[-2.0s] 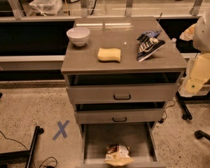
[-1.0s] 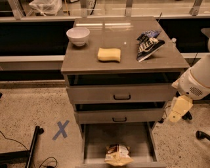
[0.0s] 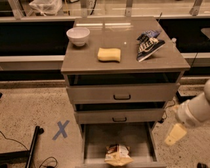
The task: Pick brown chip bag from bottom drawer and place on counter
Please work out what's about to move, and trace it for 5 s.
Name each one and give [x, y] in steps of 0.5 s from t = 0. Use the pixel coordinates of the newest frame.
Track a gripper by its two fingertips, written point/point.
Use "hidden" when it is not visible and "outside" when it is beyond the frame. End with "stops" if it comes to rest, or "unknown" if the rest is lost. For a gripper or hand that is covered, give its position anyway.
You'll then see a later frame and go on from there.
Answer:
brown chip bag: [118, 155] [118, 155] [118, 155] [118, 155] [118, 155] [118, 155] [118, 155] [118, 155] [118, 154] [118, 151] [121, 146]
robot gripper with yellow fingers: [173, 109]/[167, 143] [169, 112]/[165, 149] [166, 113]/[162, 150] [158, 119]/[156, 157] [149, 125]/[149, 163] [139, 132]/[141, 167] [128, 137]/[132, 167] [127, 139]/[130, 167] [123, 143]/[124, 165] [121, 145]/[120, 159] [124, 140]/[124, 152]

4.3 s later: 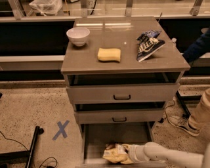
brown chip bag: [117, 153] [120, 147] [123, 142] [125, 140] [126, 148] [125, 139] [124, 130] [125, 114] [130, 98] [135, 82] [135, 68]
robot gripper with yellow fingers: [119, 147]/[119, 161] [123, 142]/[123, 154] [126, 137]/[126, 147] [129, 136]/[129, 144] [131, 140]/[131, 151] [131, 131]/[131, 142] [132, 121]/[132, 133] [133, 104]/[134, 116] [138, 86]/[139, 99] [145, 68]/[145, 83] [146, 54]/[145, 68]

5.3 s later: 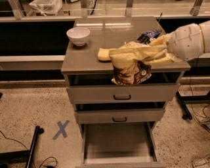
brown chip bag: [132, 63] [123, 46] [113, 37] [113, 25] [113, 12] [113, 11] [119, 8] [124, 9] [125, 10] [124, 13] [123, 16]
yellow sponge: [109, 55] [108, 54] [105, 52] [103, 51] [101, 49] stops
robot gripper with yellow fingers: [145, 47]/[144, 62] [136, 29]/[135, 43] [124, 18]/[123, 31] [123, 9]/[122, 18] [122, 0]/[121, 5] [122, 0]/[121, 4] [126, 0]/[125, 1] [129, 0]/[129, 5] [128, 0]/[129, 8] [127, 2]/[128, 10] [126, 4]/[127, 11]

